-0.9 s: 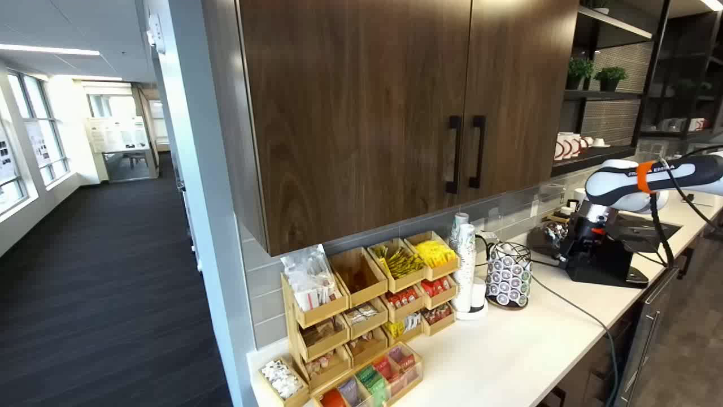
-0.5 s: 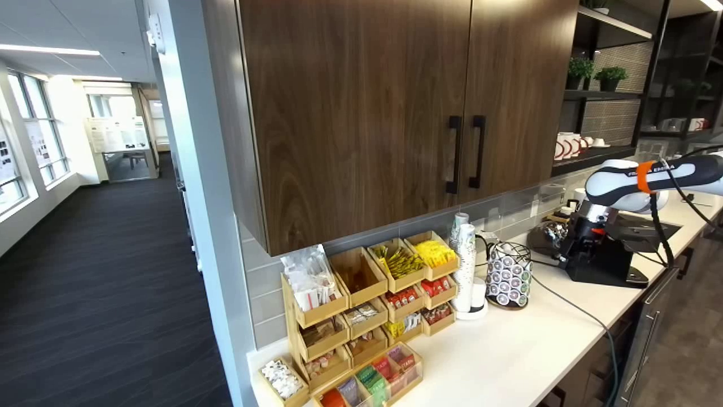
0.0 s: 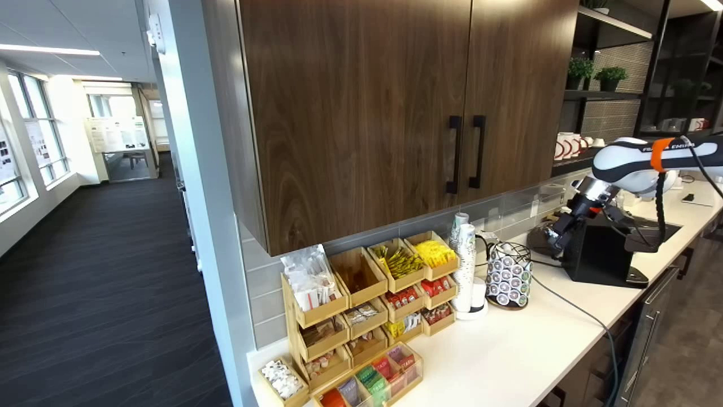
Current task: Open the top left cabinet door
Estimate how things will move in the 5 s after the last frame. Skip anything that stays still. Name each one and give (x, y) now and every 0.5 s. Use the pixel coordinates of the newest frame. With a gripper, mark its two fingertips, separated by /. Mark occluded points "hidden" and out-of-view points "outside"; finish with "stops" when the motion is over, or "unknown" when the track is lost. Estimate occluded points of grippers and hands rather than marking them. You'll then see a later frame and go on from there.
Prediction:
gripper: (560, 243)/(550, 243) (548, 225)/(542, 224) (530, 211)/(525, 208) (497, 183)/(498, 182) (493, 171)/(496, 169) (487, 170)/(494, 166) (481, 169)/(490, 164) (478, 167)/(486, 163) (475, 167)/(485, 162) (471, 169)/(481, 163) (470, 169)/(474, 166)

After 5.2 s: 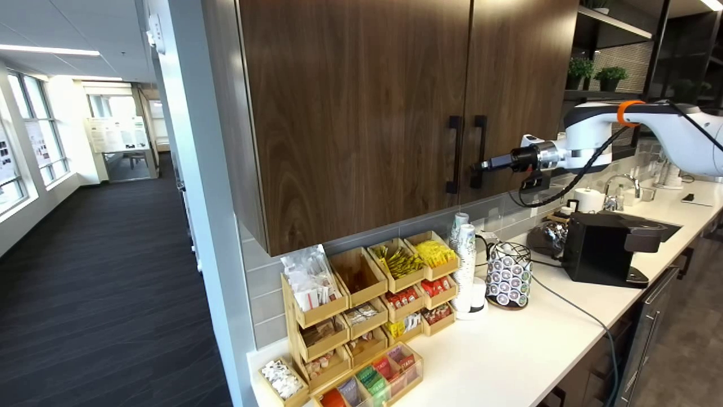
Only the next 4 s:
dark wooden cabinet door: (516, 90) (518, 90) (535, 93) (562, 98) (589, 103) (605, 104) stops
gripper: (471, 169)/(473, 168) (475, 169)/(477, 169) (506, 174)/(510, 173) (560, 174)/(566, 173) (599, 173)/(606, 173) (620, 172)/(628, 172) (625, 158)/(649, 160) (646, 146)/(674, 151) (686, 142)/(712, 149)

